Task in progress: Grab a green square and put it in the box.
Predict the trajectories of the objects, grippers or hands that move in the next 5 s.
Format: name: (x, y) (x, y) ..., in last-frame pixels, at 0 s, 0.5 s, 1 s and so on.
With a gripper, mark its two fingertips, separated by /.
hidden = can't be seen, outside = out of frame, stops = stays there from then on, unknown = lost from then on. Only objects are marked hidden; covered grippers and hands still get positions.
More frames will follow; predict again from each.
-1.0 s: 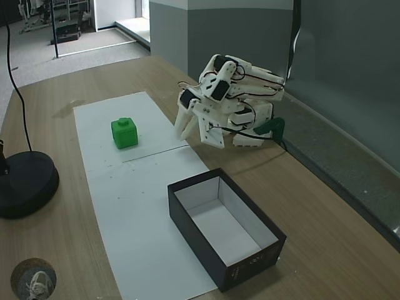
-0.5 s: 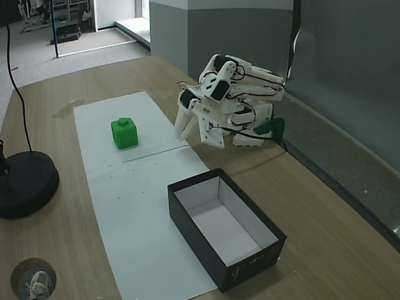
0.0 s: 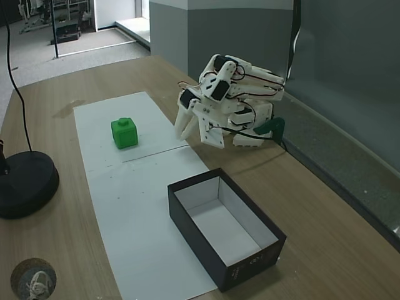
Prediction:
green cube block: (124, 133) (124, 133) (124, 133) (124, 133) (124, 133) (124, 133) (124, 133) (126, 133) (128, 134) (130, 134) (132, 104)
gripper: (179, 140)/(179, 140) (179, 140)/(179, 140) (179, 140)/(179, 140) (179, 140)/(179, 140) (179, 140)/(179, 140) (179, 140)/(179, 140) (150, 108)/(145, 103) (153, 106)/(127, 91) (142, 130)/(110, 131) (137, 135)/(122, 136) (141, 106)/(125, 105)

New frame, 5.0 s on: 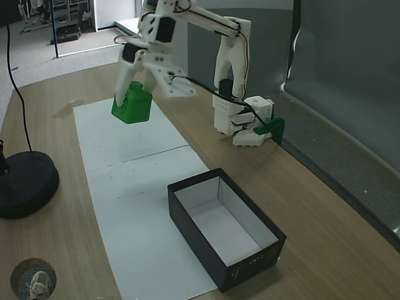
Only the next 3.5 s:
green cube block: (132, 104) (193, 128) (238, 180) (240, 191) (236, 222) (232, 241) (226, 240) (224, 240)
gripper: (141, 106)/(125, 105) (196, 131)/(190, 132) (233, 187)/(232, 196) (245, 192)/(245, 202) (239, 191)/(237, 209) (219, 115)/(219, 115) (193, 31)/(193, 31) (185, 56)/(185, 56)

